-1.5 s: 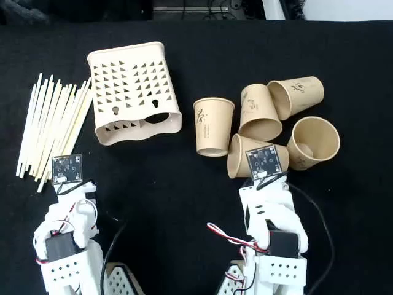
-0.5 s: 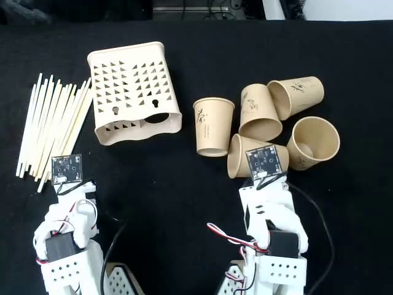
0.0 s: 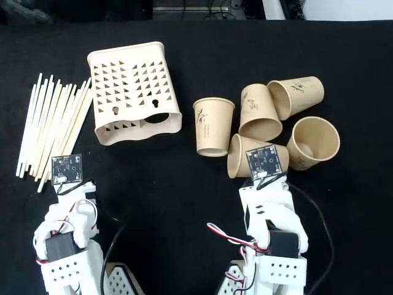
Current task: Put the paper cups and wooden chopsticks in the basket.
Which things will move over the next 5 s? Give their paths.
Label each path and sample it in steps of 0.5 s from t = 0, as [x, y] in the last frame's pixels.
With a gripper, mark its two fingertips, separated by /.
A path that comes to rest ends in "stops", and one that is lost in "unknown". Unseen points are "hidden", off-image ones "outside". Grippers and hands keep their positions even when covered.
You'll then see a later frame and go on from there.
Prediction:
left gripper: [71, 192]/[76, 191] [71, 192]/[76, 191] [71, 192]/[76, 191] [71, 192]/[76, 191] [71, 192]/[76, 191] [71, 192]/[76, 191] [74, 191]/[79, 190] [78, 181]/[88, 180] [74, 160]/[99, 159] [74, 140]/[108, 140] [83, 127]/[107, 125]
right gripper: [249, 178]/[254, 176] [247, 178]/[252, 176] [245, 178]/[250, 176] [244, 178]/[249, 176] [239, 179]/[253, 156] [224, 154]/[244, 132] [205, 138]/[224, 125] [196, 152]/[210, 141] [194, 153]/[205, 144] [200, 149]/[210, 142] [200, 149]/[210, 142]

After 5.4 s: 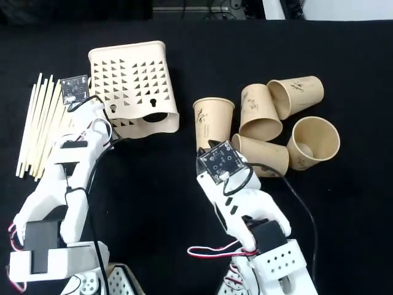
beige plastic basket: [133, 91] [144, 106] [147, 128] [153, 149] [155, 158] stops
brown paper cup: [259, 157] [259, 157] [259, 157] [259, 157] [258, 157] [257, 157] [257, 157] [261, 158] [255, 161] [242, 160] [209, 147]
left gripper: [91, 123]/[98, 122] [94, 117]/[101, 116] [96, 120]/[105, 120] [99, 125]/[118, 126] [85, 138]/[116, 136] [59, 154]/[100, 148] [48, 170]/[90, 157] [46, 172]/[86, 157] stops
right gripper: [200, 148]/[209, 140] [200, 148]/[209, 140] [212, 144]/[222, 137] [225, 140]/[237, 133] [234, 140]/[250, 131] [240, 143]/[261, 132] [241, 146]/[264, 133] [246, 151]/[257, 142] [248, 149]/[255, 143] [244, 143]/[250, 139] [221, 128]/[227, 124]

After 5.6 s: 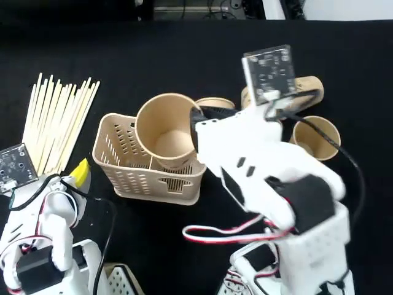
brown paper cup: [170, 131] [175, 144] [178, 151] stops
brown paper cup: [260, 113] [260, 113] [260, 113] [260, 113] [260, 113] [254, 120] [258, 126] [240, 137] [186, 152] [181, 140] [177, 147]
right gripper: [193, 109]/[200, 106] [206, 119]/[228, 106] [231, 128]/[262, 108] [256, 131]/[283, 110] [253, 128]/[275, 107] [261, 122]/[267, 116] [266, 117]/[272, 112] [256, 120]/[262, 115] [204, 130]/[209, 125] [196, 117]/[202, 112] [192, 125]/[206, 115]

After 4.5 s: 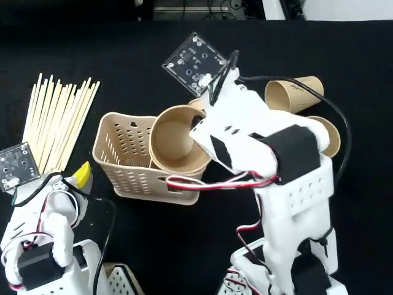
brown paper cup: [181, 140] [177, 147] stops
brown paper cup: [314, 142] [314, 142] [312, 142] [310, 142] [310, 143] [310, 143] [321, 134] [340, 118] [352, 109] [351, 109] [351, 106]
right gripper: [196, 117]/[202, 112] [192, 125]/[206, 115] [272, 121]/[290, 109] [302, 133]/[320, 122] [310, 135]/[327, 124] [315, 133]/[333, 122] [316, 131]/[334, 119] [315, 130]/[331, 115] [321, 125]/[339, 110] [339, 116]/[362, 103] [361, 112]/[383, 103]

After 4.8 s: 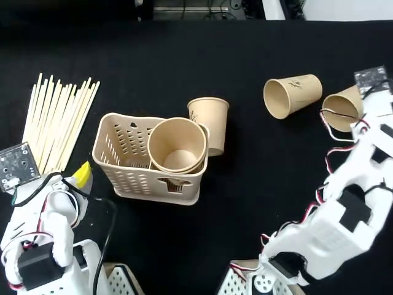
brown paper cup: [352, 107] [351, 105] [350, 104] [303, 114] [245, 128] [187, 142] [178, 146] [182, 149] [184, 147] [181, 144] [177, 144]
right gripper: [364, 112]/[384, 103] [358, 112]/[381, 103] [341, 109]/[352, 104] [302, 116]/[309, 111] [256, 125]/[263, 120] [211, 135]/[217, 129] [205, 135]/[210, 130] [208, 134]/[214, 129] [197, 124]/[208, 118] [177, 109]/[197, 101] [208, 108]/[239, 86]

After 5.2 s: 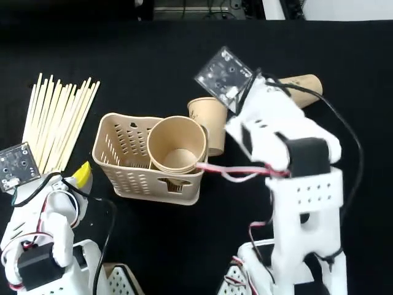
brown paper cup: [292, 96] [292, 96] [295, 98] [299, 100] [291, 105] [230, 125] [192, 138] [179, 137] [178, 138] [177, 140] [176, 141]
right gripper: [233, 111]/[268, 79] [261, 112]/[290, 85] [280, 107]/[296, 92] [298, 102]/[304, 97] [299, 101]/[305, 96] [251, 110]/[257, 106] [212, 116]/[219, 111] [195, 113]/[201, 109] [184, 109]/[197, 103] [173, 104]/[192, 97] [162, 100]/[187, 91]

